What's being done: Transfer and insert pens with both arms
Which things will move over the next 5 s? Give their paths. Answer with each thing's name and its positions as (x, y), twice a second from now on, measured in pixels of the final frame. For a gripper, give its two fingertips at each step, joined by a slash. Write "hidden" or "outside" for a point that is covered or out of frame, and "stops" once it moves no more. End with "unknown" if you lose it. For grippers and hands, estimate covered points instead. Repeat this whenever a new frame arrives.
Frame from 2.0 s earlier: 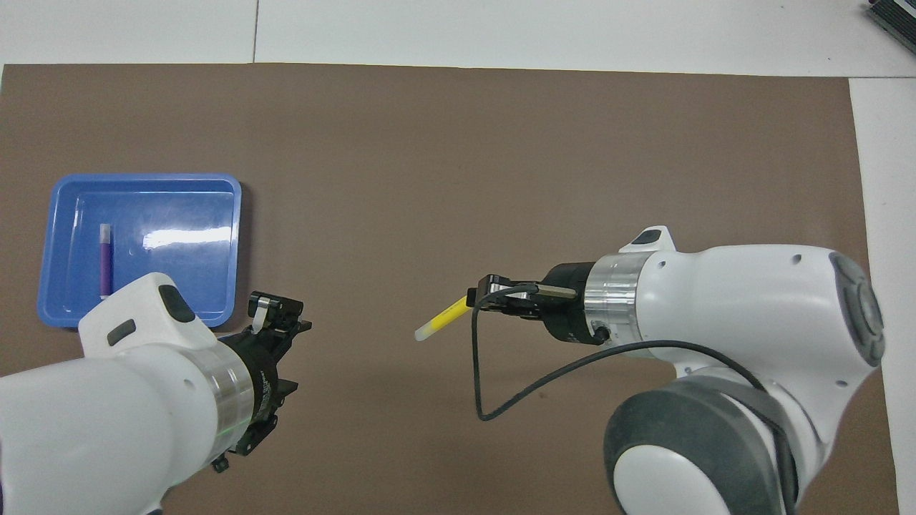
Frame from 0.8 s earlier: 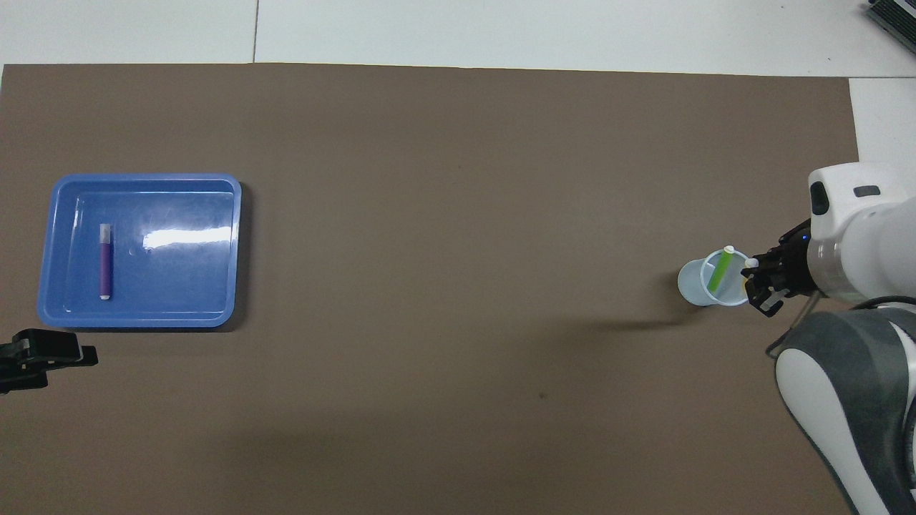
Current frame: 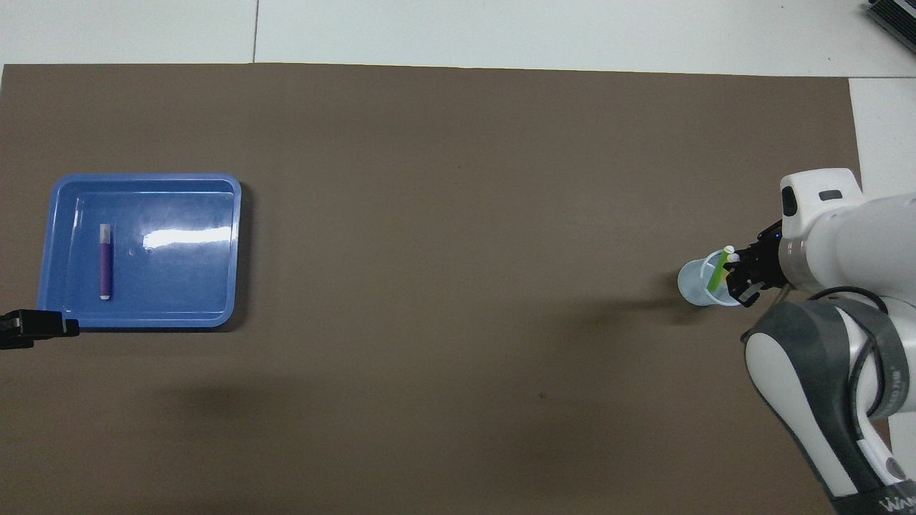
purple pen: (105, 262) (105, 262) (105, 262) (105, 262) (105, 262) (105, 262) (105, 262) (105, 262) (106, 262) (102, 259) (88, 250)
robot's left gripper: (69, 327)/(26, 339) (74, 304)/(34, 312) (83, 285)/(45, 292) (86, 271)/(48, 277) (103, 259)/(67, 264) (112, 249)/(81, 253) (121, 246)/(90, 249) (115, 246)/(92, 249) (110, 246)/(101, 247) (106, 244)/(97, 245) (87, 233)/(78, 236)
robot's right gripper: (738, 257)/(730, 267) (760, 242)/(726, 285) (749, 249)/(710, 297) (672, 276)/(618, 304) (638, 294)/(581, 304) (599, 305)/(541, 297) (573, 306)/(520, 280) (565, 308)/(513, 278) stops

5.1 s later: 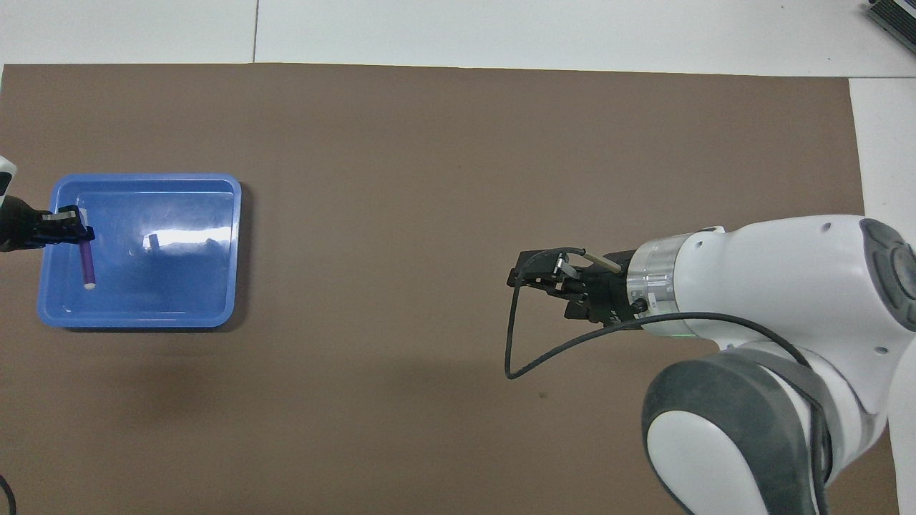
purple pen: (86, 249) (87, 246) (80, 249) (120, 254) (179, 269) (238, 308) (272, 323) (279, 327) stops
robot's left gripper: (87, 232)/(77, 235) (84, 225)/(75, 231) (68, 227)/(61, 237) (100, 234)/(96, 247) (152, 254)/(151, 268) (211, 298)/(210, 313) (246, 314)/(246, 328) stops
robot's right gripper: (565, 309)/(513, 279) (565, 309)/(513, 279) (565, 309)/(513, 279) (565, 309)/(513, 279) (566, 309)/(513, 279) (552, 310)/(503, 275) (502, 303)/(459, 258) (401, 344)/(355, 294) (358, 360)/(311, 309) (334, 358)/(293, 317) (319, 340)/(299, 319)

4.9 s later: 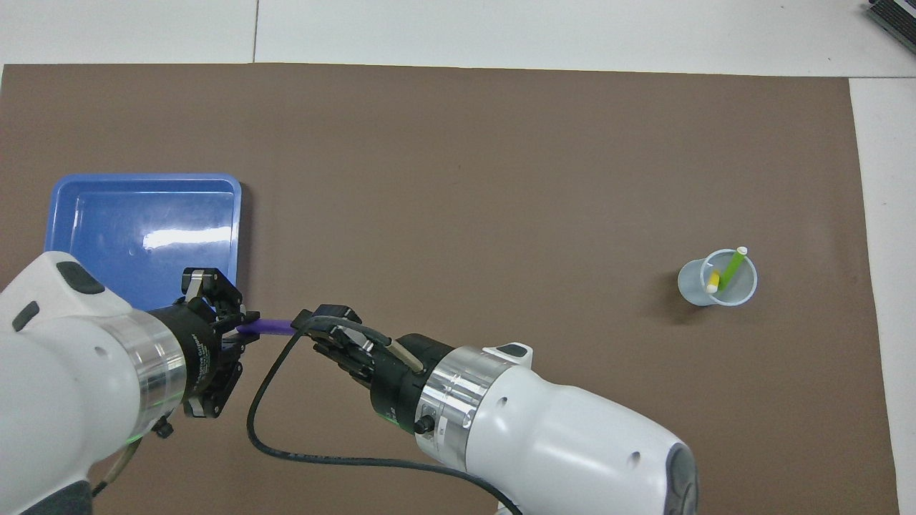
purple pen: (279, 328) (278, 325) (278, 325) (276, 323) (276, 316) (333, 316) (476, 331) (669, 307) (736, 277) (730, 275) (720, 275)
robot's left gripper: (249, 316)/(249, 331) (246, 314)/(247, 329) (247, 315)/(248, 330) (245, 314)/(246, 328) (246, 310)/(247, 330) (241, 291)/(244, 351) (205, 281)/(192, 340) (121, 290)/(87, 337) (38, 313)/outside (8, 327)/outside (10, 325)/outside
robot's right gripper: (319, 340)/(299, 319) (314, 335)/(304, 324) (320, 335)/(304, 317) (315, 330)/(307, 320) (320, 324)/(312, 314) (364, 315)/(355, 308) (497, 315)/(486, 315) (686, 283)/(677, 290) (744, 249)/(737, 260) (739, 257)/(734, 267) (756, 241)/(728, 285)

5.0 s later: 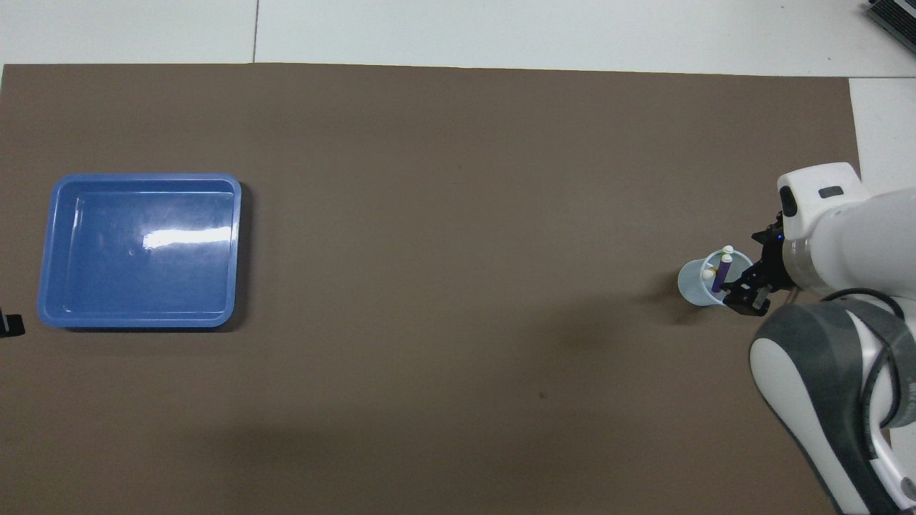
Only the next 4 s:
robot's left gripper: (10, 325)/outside (3, 319)/outside (18, 289)/outside (45, 262)/outside (76, 243)/outside (76, 224)/outside (81, 218)/(1, 231) stops
robot's right gripper: (756, 241)/(728, 286) (799, 261)/(747, 306) (803, 261)/(746, 301) (806, 250)/(748, 288) (803, 237)/(742, 270) (797, 240)/(737, 273) (801, 238)/(740, 271) (800, 244)/(734, 269) (820, 253)/(748, 269)

